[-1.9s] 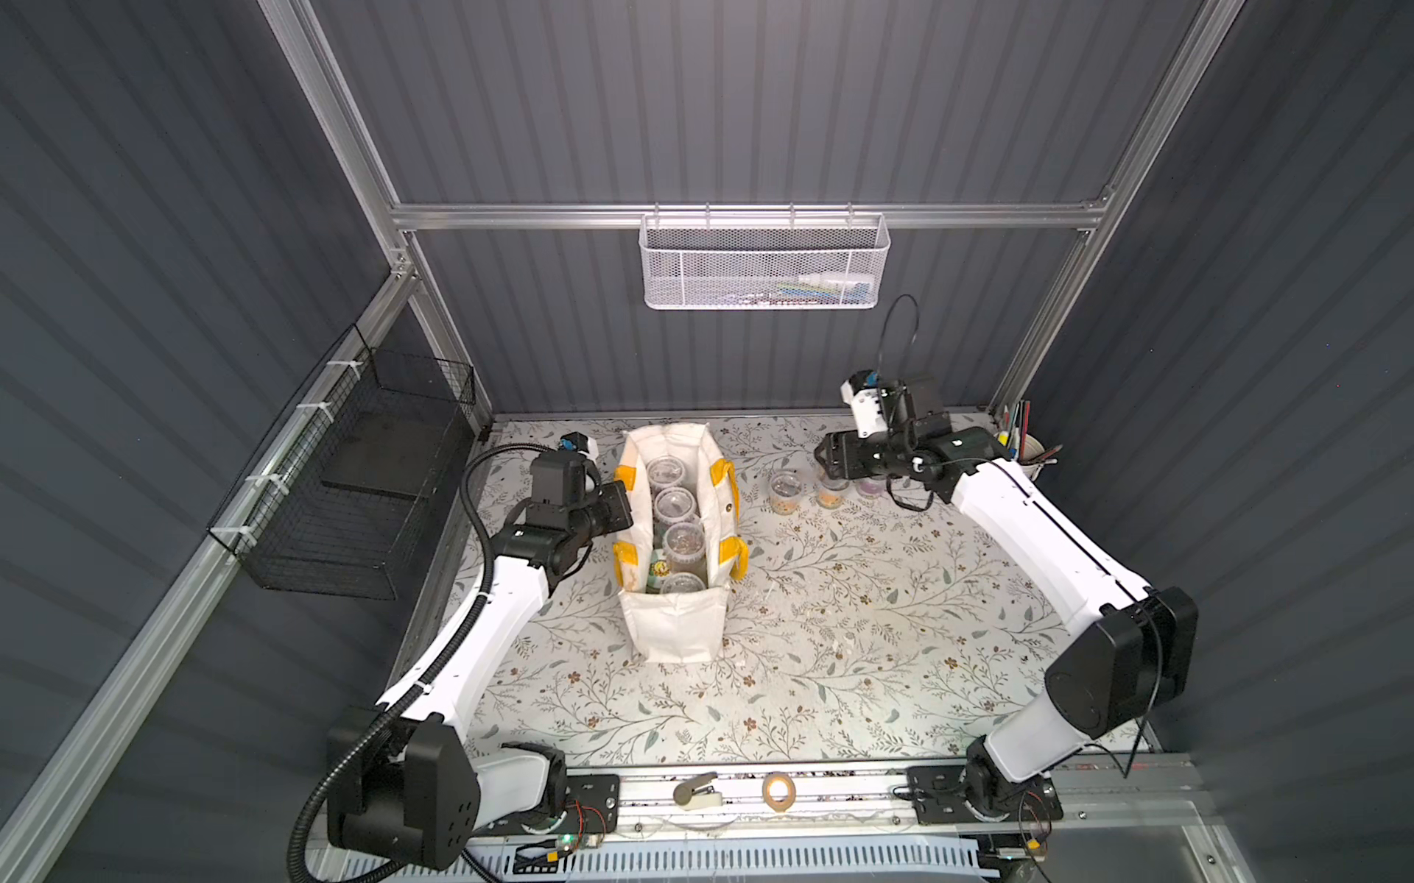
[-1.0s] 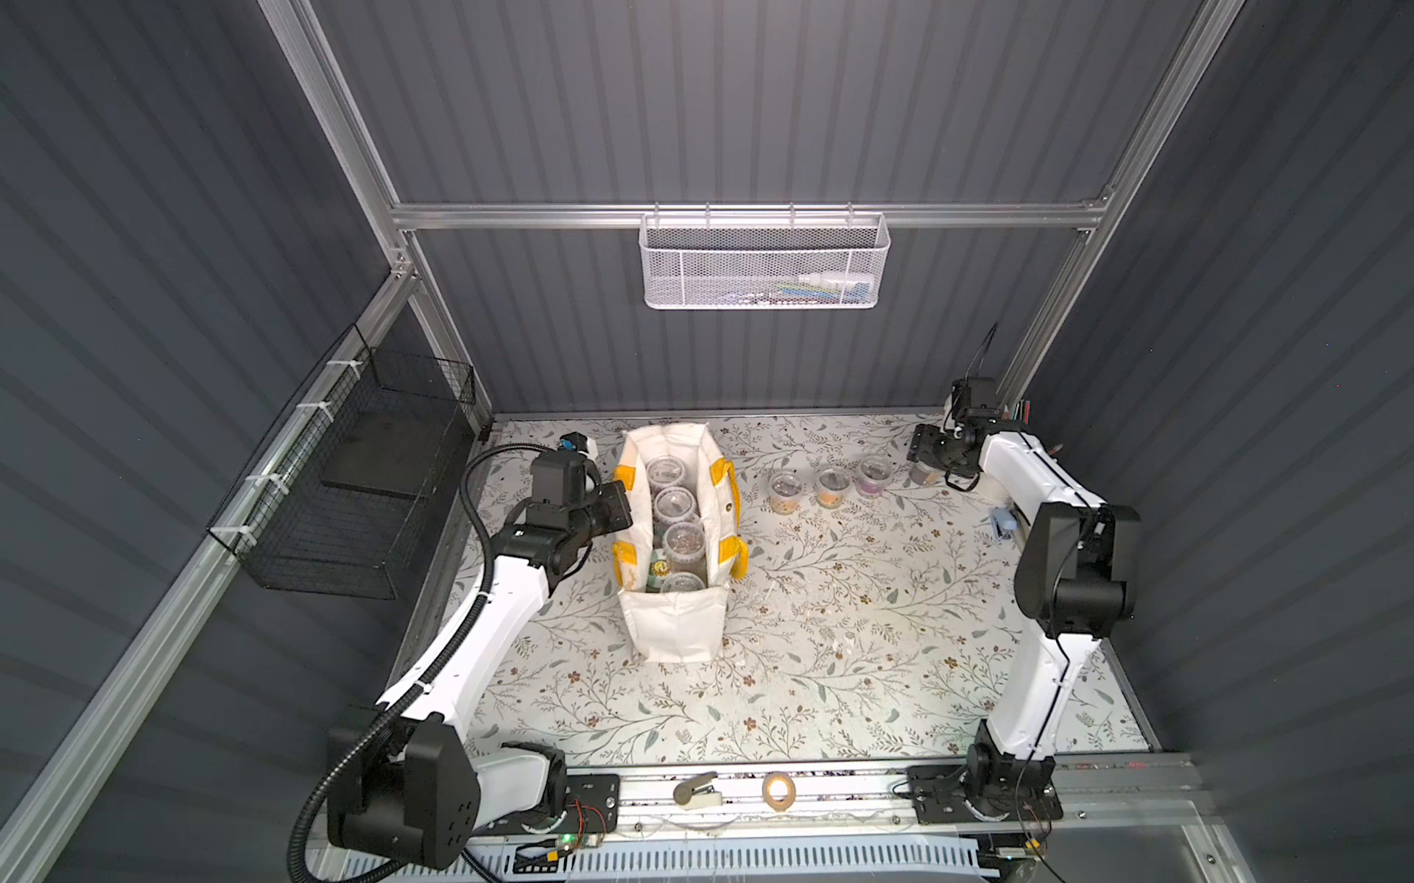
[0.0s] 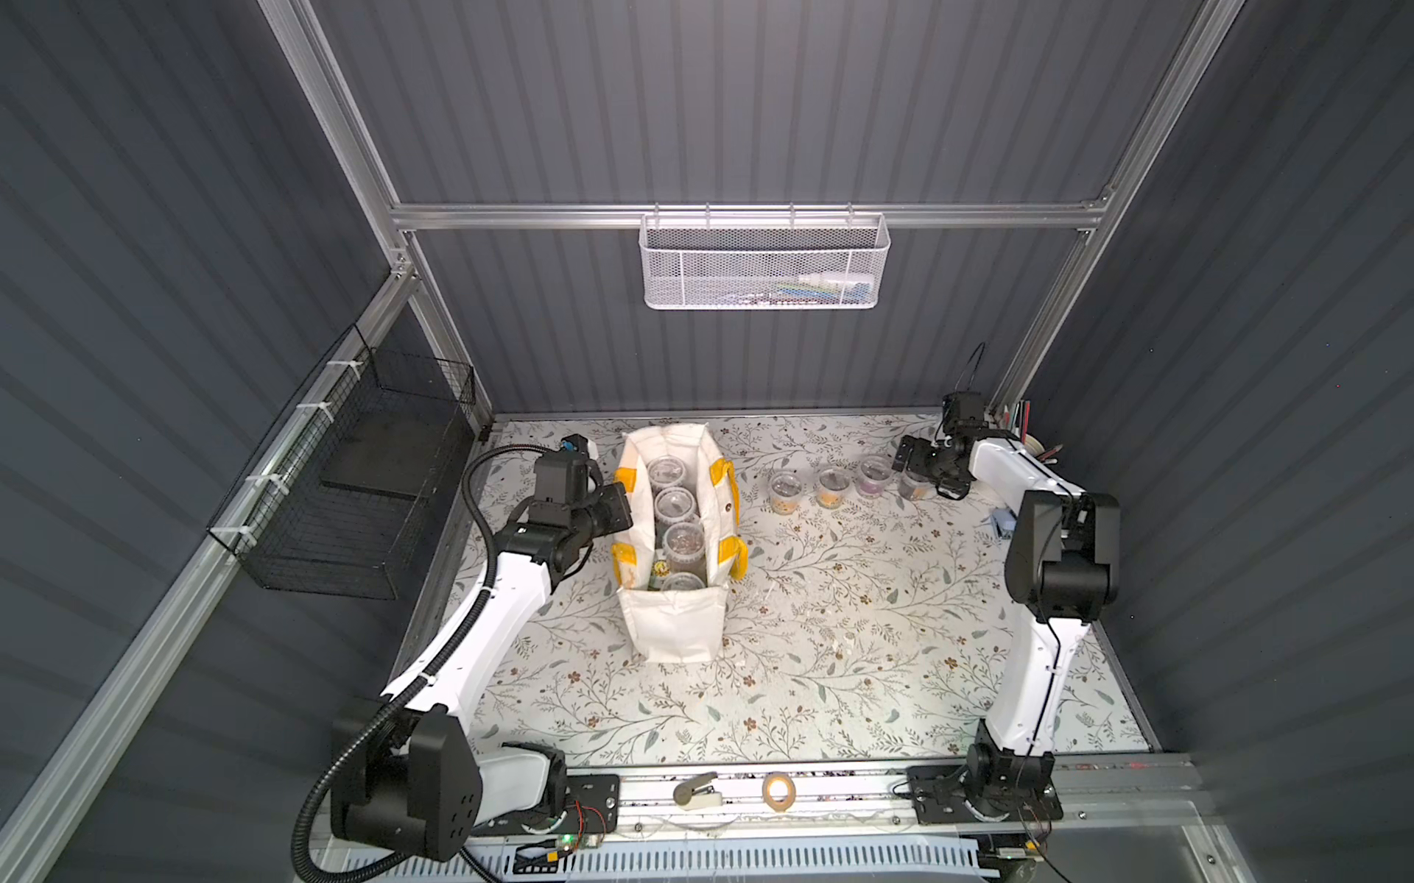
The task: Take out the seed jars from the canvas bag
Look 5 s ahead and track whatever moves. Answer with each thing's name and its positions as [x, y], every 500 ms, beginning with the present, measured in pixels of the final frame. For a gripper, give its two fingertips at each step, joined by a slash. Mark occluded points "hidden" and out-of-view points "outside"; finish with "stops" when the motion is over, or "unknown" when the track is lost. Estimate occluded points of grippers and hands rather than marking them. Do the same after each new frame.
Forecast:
robot's right gripper: [895, 462]/[941, 480] [835, 410]/[883, 413] [689, 531]/[726, 494] [679, 539]/[718, 501] [646, 486]/[681, 461] [649, 470]/[686, 449] [645, 474]/[682, 454] stops

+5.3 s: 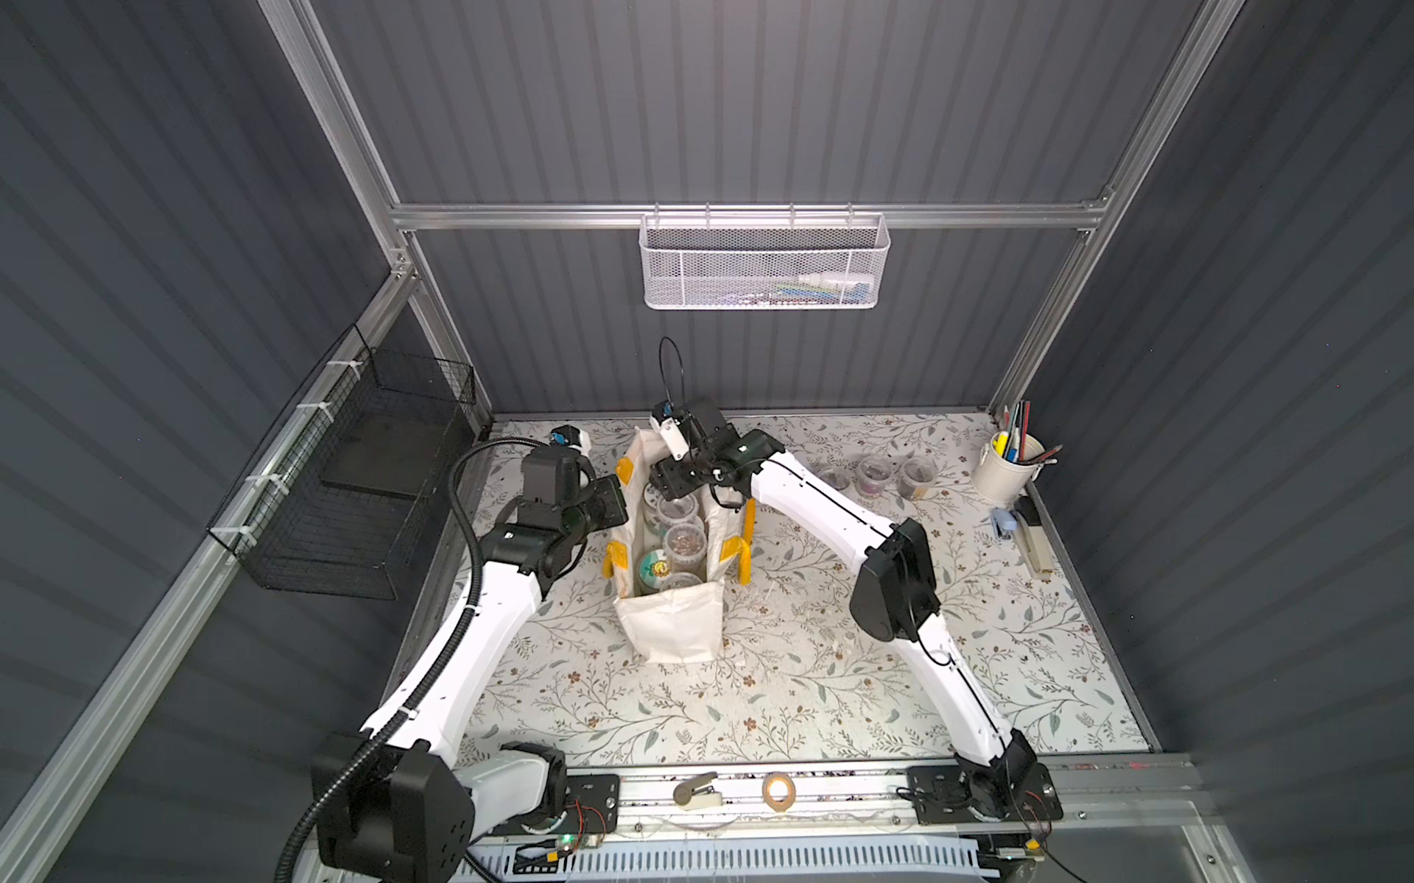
clear jar of dark seeds: [669, 481] [678, 444] [765, 440] [891, 501] [931, 527] hidden hidden hidden hidden hidden hidden
robot's right gripper: [652, 480]/[683, 464] [662, 443]/[694, 426] [752, 429]/[785, 419] [885, 498]/[922, 505] [920, 517]/[960, 528] [905, 480]/[958, 494] [736, 450]/[774, 430] [671, 484]/[708, 456] [665, 495]/[706, 465] [665, 504]/[705, 475] [664, 506]/[702, 478]

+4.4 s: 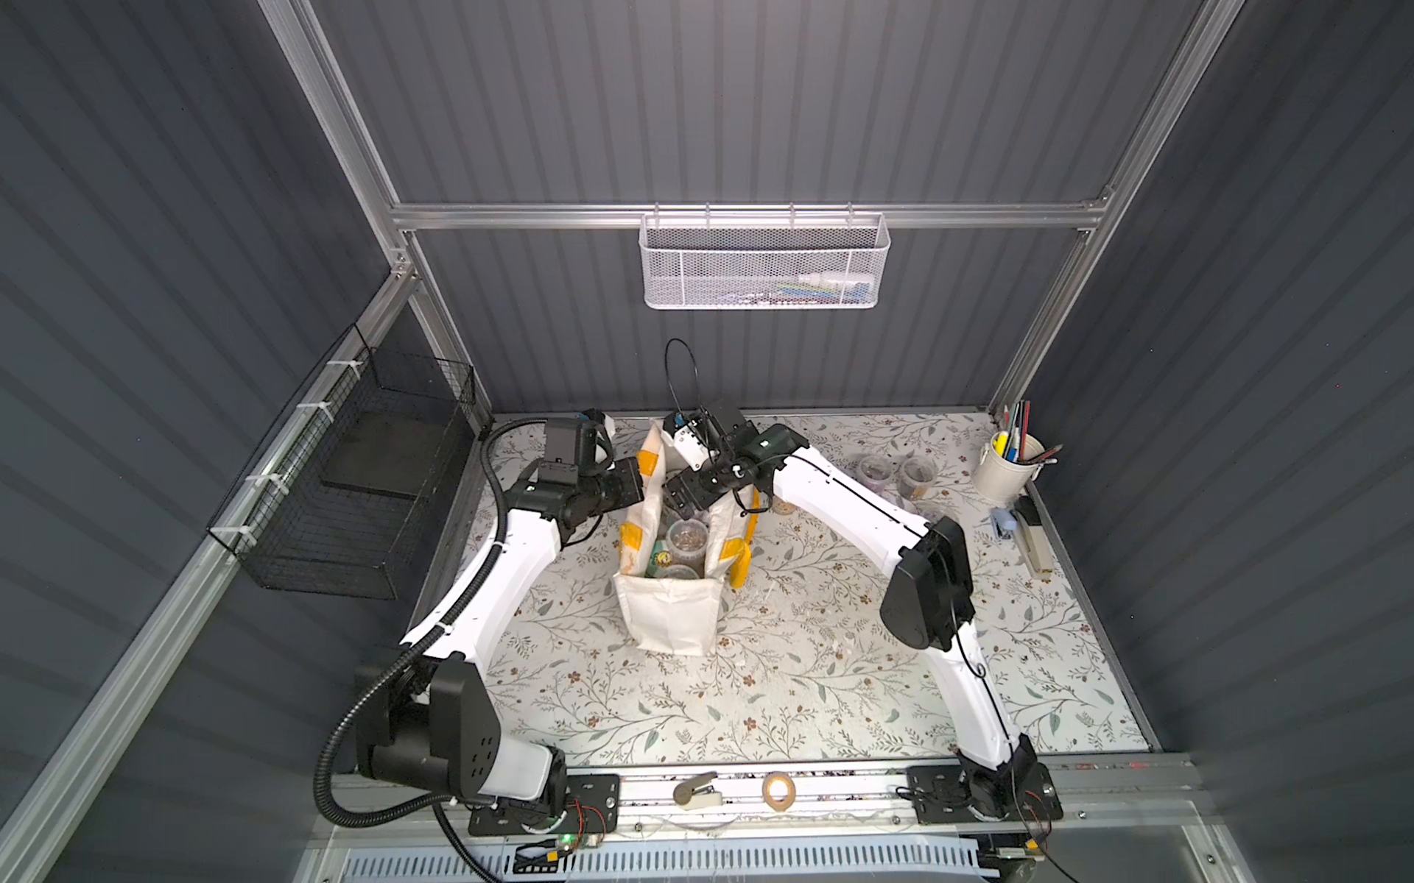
clear jar of dark seeds: [685, 503] [685, 503] [685, 503] [685, 503] [685, 501] [685, 499] [688, 490] [708, 462] [776, 438] [863, 487] [884, 515]
robot's right gripper: [666, 503]/[705, 474] [664, 506]/[703, 478] [662, 505]/[702, 478] [662, 507]/[701, 482] [659, 504]/[698, 483] [666, 503]/[702, 486] [669, 504]/[700, 490] [683, 464]/[715, 451] [760, 428]/[792, 423] [848, 487]/[881, 493] [866, 504]/[900, 513]

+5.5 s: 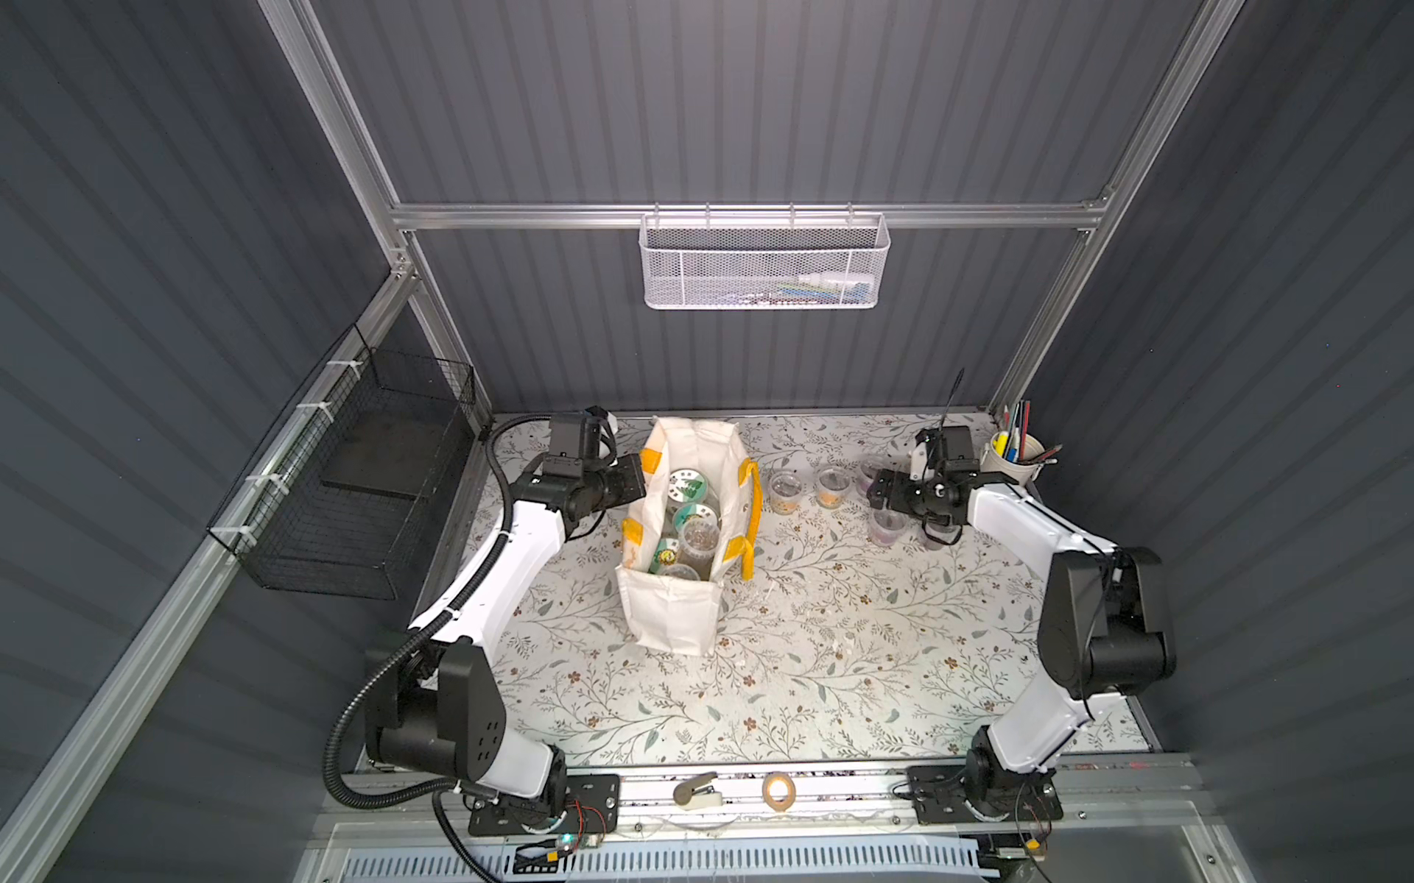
white canvas bag with yellow handles: [683, 534] [683, 532] [683, 528] [673, 514] [662, 498] [662, 494] [674, 499] stops
clear jar of tan seeds: [698, 539] [698, 537] [698, 535] [688, 525] [676, 514] [675, 520] [682, 533] [679, 544] [684, 549] [690, 549] [697, 548]
clear seed jar: [678, 578] [677, 576] [674, 572] hidden hidden hidden [669, 547] hidden hidden hidden hidden
green seed jar with flower lid: [667, 554] [666, 552] [663, 550] [652, 533] [641, 513] [644, 507] [647, 515] [649, 518] stops
green seed jar with flower lid: [696, 519] [696, 518] [696, 517] [684, 502] [671, 485] [669, 484] [676, 490] [680, 494] stops
green seed jar with patterned white lid: [685, 486] [687, 485] [689, 484] [680, 471] [668, 456] [667, 451] [681, 453] [686, 456] [695, 459] stops
robot's left gripper: [642, 478]/[642, 478] [642, 477]/[643, 476] [642, 462]/[643, 462] [640, 448]/[641, 447] [627, 415]/[629, 415] [647, 422]/[648, 421] [671, 433]/[672, 433] [684, 443]/[684, 443] stops
robot's right gripper: [867, 494]/[913, 506] [777, 463]/[819, 455] [735, 504]/[765, 497] [717, 505]/[730, 503] [681, 481]/[692, 479] [703, 536]/[720, 533] [726, 535]/[752, 526] [699, 518]/[723, 506] [687, 527]/[718, 511] [684, 537]/[716, 521] [686, 542]/[718, 526]

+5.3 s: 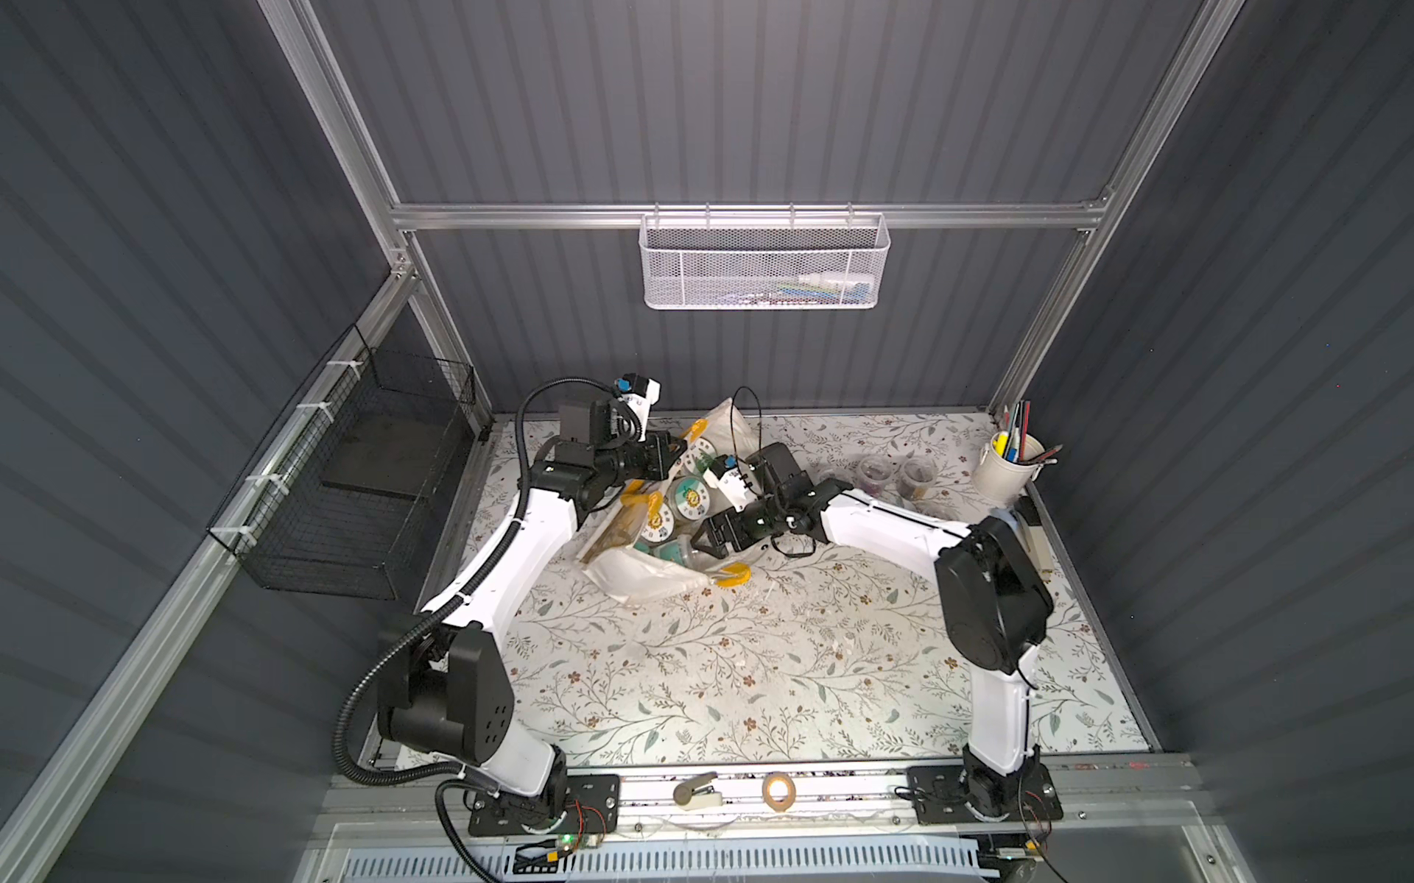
white canvas bag with yellow handles: [676, 510] [676, 510] [674, 506] [671, 504] [668, 503] [664, 500] [659, 494] stops
clear jar of tan seeds: [700, 547] [696, 545] [693, 535] [688, 526] [687, 523] [686, 521] [684, 517] [683, 514] [685, 514] [685, 514] [669, 523]
clear seed jar: [672, 554] [669, 552] [669, 543] [666, 536] [665, 534] [663, 532] [661, 529] [661, 527] [663, 526] [663, 525] [647, 530]
green seed jar with flower lid: [656, 525] [656, 525] [647, 518] [642, 515] [639, 514] [636, 513] [633, 511] [633, 509] stops
robot's left gripper: [685, 445]/[685, 445] [687, 450]/[687, 450] [684, 457]/[684, 457] [669, 467]/[681, 469] [649, 464]/[667, 469] [649, 469]/[651, 469] [642, 456]/[644, 456] [642, 448]/[644, 448] [642, 447]/[643, 448] [635, 442]/[636, 443] [621, 410]/[623, 410]
robot's right gripper: [693, 543]/[725, 527] [692, 514]/[720, 499] [682, 471]/[713, 466] [679, 466]/[711, 464] [680, 465]/[710, 463] [688, 469]/[717, 463] [713, 513]/[742, 502] [709, 535]/[737, 529] [704, 502]/[731, 499] [709, 512]/[719, 512] [675, 491]/[678, 490]

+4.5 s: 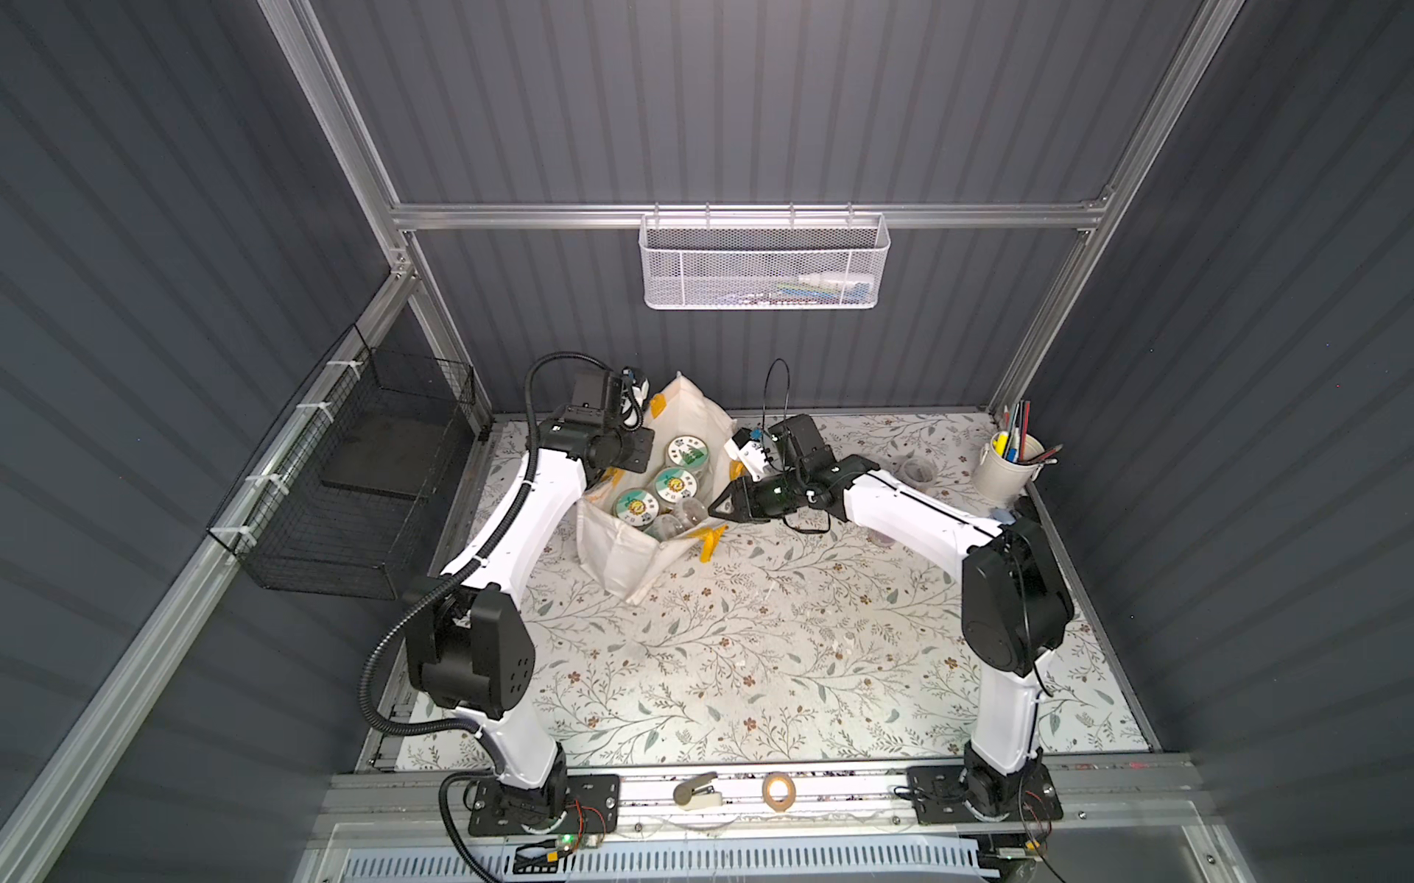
clear jar of tan seeds: [685, 514] [669, 523] [653, 532] [653, 542] [654, 545] [654, 545] [654, 545] hidden hidden hidden [658, 550]
clear seed jar: [663, 525] [647, 530] [631, 535] [632, 545] stops
robot's left gripper: [635, 442]/[636, 443] [621, 410]/[623, 410] [629, 428]/[631, 428] [642, 440]/[643, 441] [648, 443]/[649, 443] stops
robot's right gripper: [709, 512]/[719, 512] [675, 491]/[678, 490] [686, 540]/[694, 538] [716, 561]/[741, 551] [689, 550]/[715, 535] [647, 542]/[676, 518] [629, 543]/[657, 517] [627, 564]/[654, 535] [637, 585]/[665, 553] [641, 579]/[665, 553] [645, 554]/[674, 529]

